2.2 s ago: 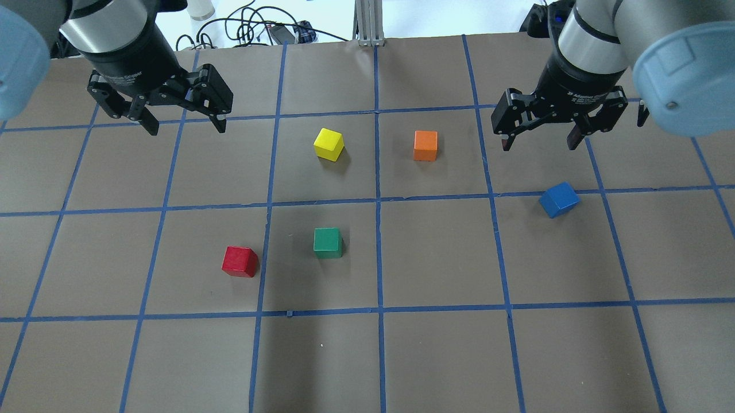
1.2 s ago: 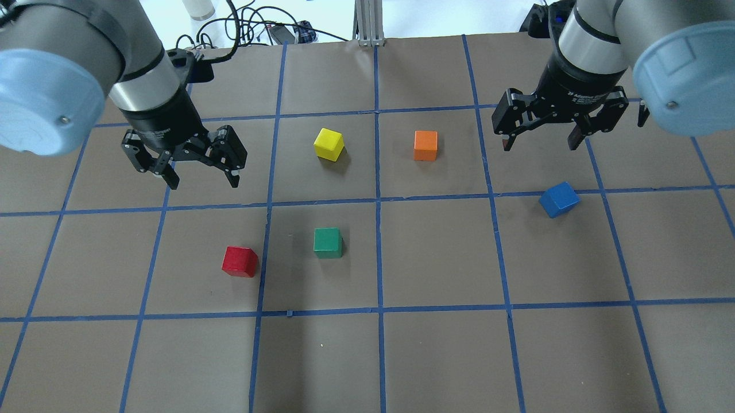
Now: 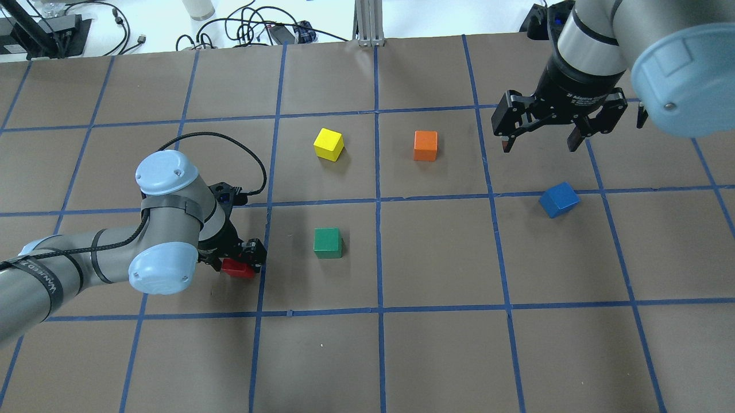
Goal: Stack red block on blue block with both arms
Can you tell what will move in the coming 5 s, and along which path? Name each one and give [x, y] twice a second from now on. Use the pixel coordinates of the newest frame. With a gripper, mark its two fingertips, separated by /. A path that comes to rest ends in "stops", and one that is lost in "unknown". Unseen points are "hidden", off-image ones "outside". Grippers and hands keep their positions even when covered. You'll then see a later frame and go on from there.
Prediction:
red block: [239, 264] [236, 257] [244, 235] [316, 187] [357, 181] [376, 188] stops
robot's left gripper: [219, 267]/[257, 268] [227, 253]/[251, 254] [249, 210]/[273, 209] [314, 173]/[338, 172] [356, 182]/[379, 181] [360, 186]/[390, 185] [331, 161]/[374, 160] [233, 132]/[282, 134] [192, 132]/[247, 135] [184, 134]/[242, 138] [186, 136]/[244, 139]
robot's right gripper: [508, 147]/[567, 147] [507, 147]/[567, 147] [507, 147]/[567, 147] [508, 148]/[568, 147] [509, 151]/[569, 150] [509, 154]/[569, 152] [505, 154]/[563, 153] [490, 152]/[544, 151] [431, 145]/[478, 139] [376, 158]/[418, 147] [363, 178]/[401, 165]

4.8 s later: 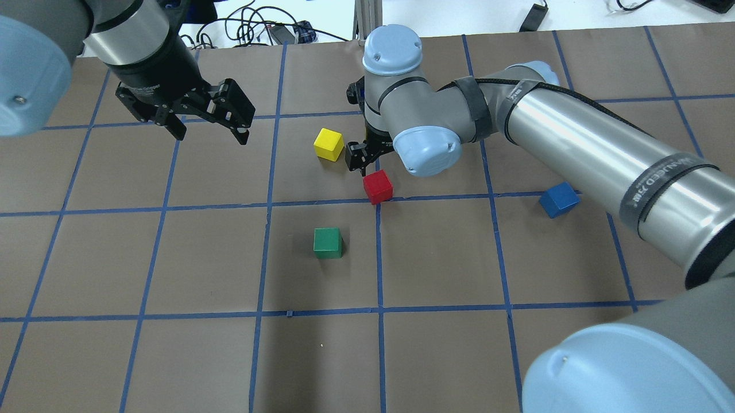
red block: [378, 187] [378, 187] [380, 187] [389, 176] [445, 165] [520, 155] [570, 165] [574, 173] [571, 182] [570, 187] [570, 188]
robot's left gripper: [186, 136]/[243, 139] [188, 138]/[245, 141] [195, 149]/[250, 153] [193, 145]/[248, 149] [177, 155]/[235, 158] [154, 154]/[211, 152] [163, 141]/[223, 140] [184, 153]/[245, 156] [175, 147]/[233, 147] [155, 139]/[217, 138] [142, 139]/[206, 140]
robot's right gripper: [365, 171]/[404, 158] [361, 186]/[398, 173] [360, 193]/[393, 181] [371, 185]/[393, 178] [433, 156]/[459, 151] [511, 158]/[536, 152] [561, 169]/[582, 159] [564, 179]/[584, 168] [561, 185]/[581, 175] [561, 192]/[581, 182] [561, 193]/[582, 182]

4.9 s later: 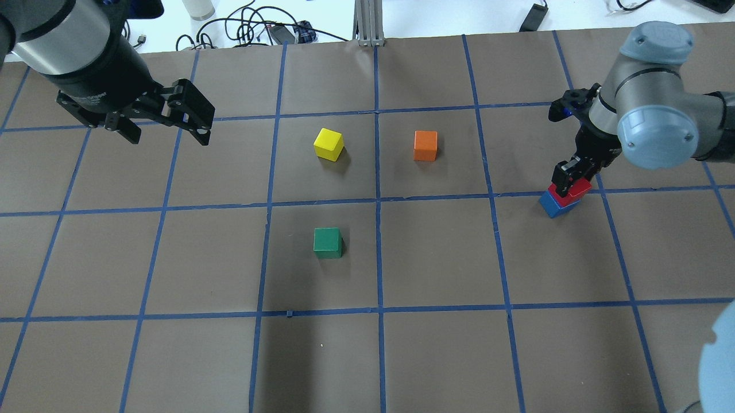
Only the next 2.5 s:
robot's left gripper: [142, 138]/[205, 139] [143, 142]/[207, 143] [141, 150]/[205, 151] [142, 163]/[206, 165] [136, 148]/[201, 146] [143, 136]/[207, 135]
robot's right gripper: [561, 193]/[582, 182] [557, 189]/[593, 174] [569, 160]/[613, 149] [520, 127]/[574, 120] [489, 132]/[545, 126] [489, 139]/[544, 133]

